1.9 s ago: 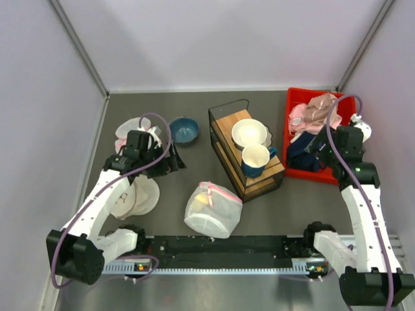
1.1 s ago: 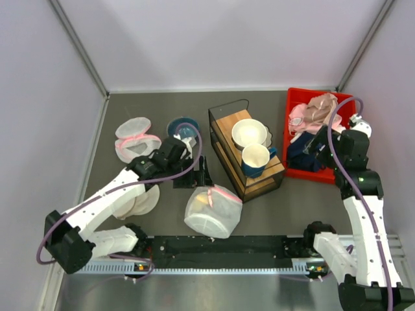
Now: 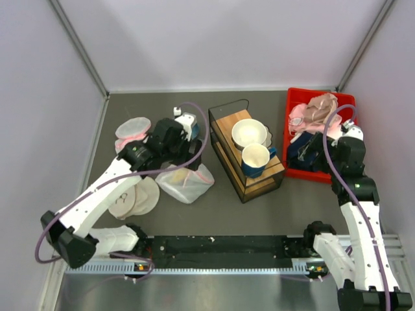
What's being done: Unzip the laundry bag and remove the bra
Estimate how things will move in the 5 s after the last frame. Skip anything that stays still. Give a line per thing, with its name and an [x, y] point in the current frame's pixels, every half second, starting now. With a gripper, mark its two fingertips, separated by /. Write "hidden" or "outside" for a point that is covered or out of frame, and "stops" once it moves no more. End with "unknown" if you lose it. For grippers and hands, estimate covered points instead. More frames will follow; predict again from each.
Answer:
white mesh laundry bag with pink zipper: [185, 183] [188, 179] [189, 178] [189, 174] [187, 180] [174, 165] [165, 154] [165, 156] [165, 158] [163, 157] [161, 156]
robot's left gripper: [178, 153]/[200, 161] [183, 157]/[201, 154] [190, 161]/[206, 156] [184, 149]/[205, 145] [195, 161]/[205, 160] [188, 147]/[188, 147] [171, 131]/[171, 131] [171, 136]/[171, 136] [172, 136]/[172, 136] [171, 136]/[171, 136] [169, 135]/[169, 135]
robot's right gripper: [301, 149]/[323, 160] [301, 149]/[323, 159] [298, 150]/[320, 159] [297, 150]/[318, 159] [295, 152]/[317, 161] [296, 146]/[317, 155] [238, 121]/[262, 114] [185, 152]/[199, 145] [178, 154]/[183, 152] [168, 162]/[177, 160] [163, 168]/[174, 166]

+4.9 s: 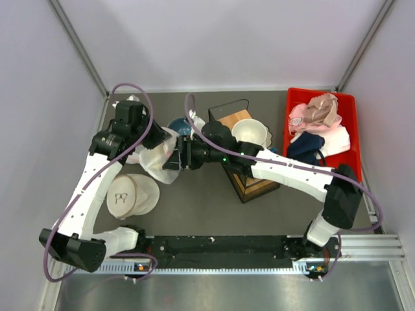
white mesh laundry bag with pink zipper: [161, 156] [159, 155] [157, 155] [160, 156] [159, 156] [159, 155] [158, 155] [162, 160] [173, 180] [175, 182] [176, 181]
robot's left gripper: [169, 135]/[169, 135] [168, 135]/[168, 135] [168, 136]/[168, 136] [168, 137]/[168, 137] [167, 137]/[167, 137] [167, 137]/[167, 137] [166, 137]/[166, 137] [167, 135]/[167, 135] [173, 159]/[184, 148] [167, 160]/[178, 150] [182, 172]/[182, 171]
robot's right gripper: [163, 167]/[174, 165] [159, 165]/[171, 161] [157, 165]/[166, 160] [158, 161]/[165, 158] [161, 161]/[167, 159] [164, 158]/[168, 157] [167, 158]/[167, 158] [184, 175]/[184, 175] [186, 185]/[187, 185] stops

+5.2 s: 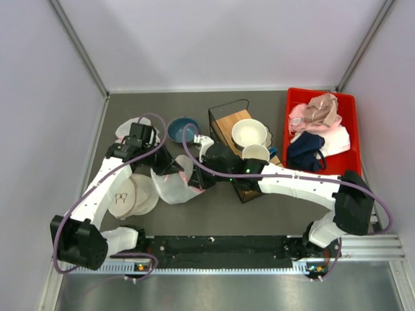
white mesh laundry bag with pink zipper: [176, 181] [174, 169] [172, 164] [171, 161] [170, 159] [169, 158] [168, 159] [169, 161] [170, 162] [174, 164] [175, 179]
robot's left gripper: [182, 169]/[182, 169] [176, 146]/[176, 146] [176, 151]/[176, 151] [176, 150]/[176, 150] [175, 149]/[175, 149] [175, 148]/[175, 148] [174, 149]/[174, 149] [175, 150]/[175, 150] [175, 150]/[175, 150] [175, 151]/[175, 151] [180, 162]/[189, 155]
robot's right gripper: [188, 184]/[189, 184] [204, 190]/[206, 189] [174, 172]/[182, 166] [167, 172]/[179, 165] [164, 169]/[178, 163] [165, 171]/[180, 164] [164, 171]/[178, 163] [163, 170]/[176, 162] [173, 161]/[174, 161] [187, 174]/[187, 174] [183, 189]/[183, 189]

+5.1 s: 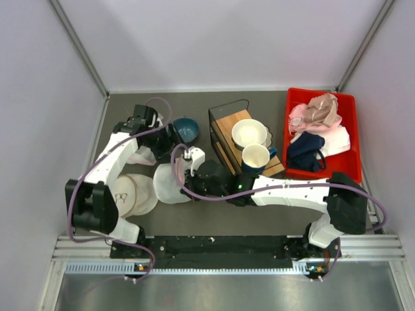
white mesh laundry bag with pink zipper: [175, 182] [174, 181] [174, 180] [173, 176] [168, 183] [166, 188] [165, 189] [171, 182] [172, 175] [175, 174] [179, 176]
robot's left gripper: [176, 160]/[190, 150] [172, 174]/[184, 163] [177, 163]/[177, 163] [178, 153]/[182, 150] [163, 169]/[174, 160] [167, 185]/[173, 180] [166, 169]/[166, 169] [167, 159]/[167, 159] [165, 156]/[165, 156] [164, 164]/[164, 164] [153, 180]/[169, 167]
robot's right gripper: [181, 190]/[181, 190] [179, 191]/[180, 191] [182, 193]/[182, 193] [186, 195]/[186, 195] [182, 199]/[182, 199] [180, 200]/[180, 200] [186, 196]/[186, 196] [191, 186]/[191, 186] [193, 180]/[193, 180] [197, 183]/[197, 183] [200, 188]/[200, 188]

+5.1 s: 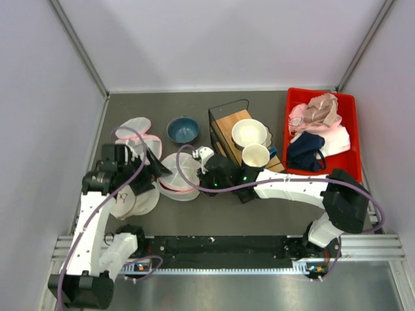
white mesh laundry bag with pink zipper: [179, 176] [180, 174] [182, 171] [180, 166] [168, 153] [167, 153] [167, 153] [167, 154] [167, 154] [170, 152] [173, 153]
robot's left gripper: [155, 186]/[171, 173] [173, 189]/[175, 186] [170, 173]/[170, 173] [164, 163]/[164, 163] [155, 151]/[165, 143] [147, 152]/[160, 141] [151, 146]/[164, 136] [149, 157]/[162, 141] [163, 160]/[173, 143] [171, 147]/[171, 147] [172, 145]/[172, 145]
robot's right gripper: [200, 188]/[200, 188] [200, 188]/[200, 187] [195, 193]/[195, 193] [198, 184]/[198, 184] [191, 189]/[191, 189] [188, 180]/[198, 173] [190, 169]/[206, 159] [191, 170]/[207, 160] [194, 172]/[210, 162] [193, 174]/[213, 162] [183, 182]/[200, 170]

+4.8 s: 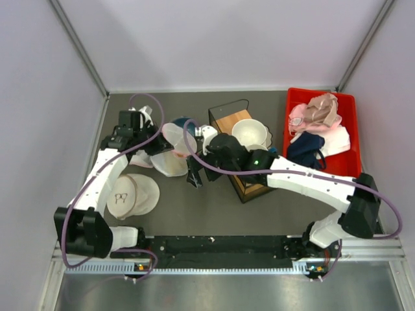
white mesh laundry bag with pink zipper: [173, 150] [173, 156] [174, 156] [173, 156] [173, 156] [178, 154] [173, 155] [171, 161] [169, 167] stops
robot's left gripper: [173, 147]/[173, 147] [174, 148]/[174, 148] [175, 148]/[175, 148] [174, 147]/[174, 147] [173, 147]/[173, 147] [171, 145]/[171, 145] [164, 145]/[164, 145] [169, 170]/[172, 168] [145, 149]/[162, 141] [157, 144]/[173, 137] [162, 149]/[177, 143]
robot's right gripper: [187, 179]/[206, 166] [176, 176]/[194, 168] [174, 167]/[188, 162] [176, 163]/[186, 160] [184, 160]/[184, 160] [197, 171]/[198, 171] [198, 168]/[199, 167] [187, 164]/[202, 154] [189, 166]/[205, 157] [190, 166]/[207, 157] [193, 168]/[209, 159]

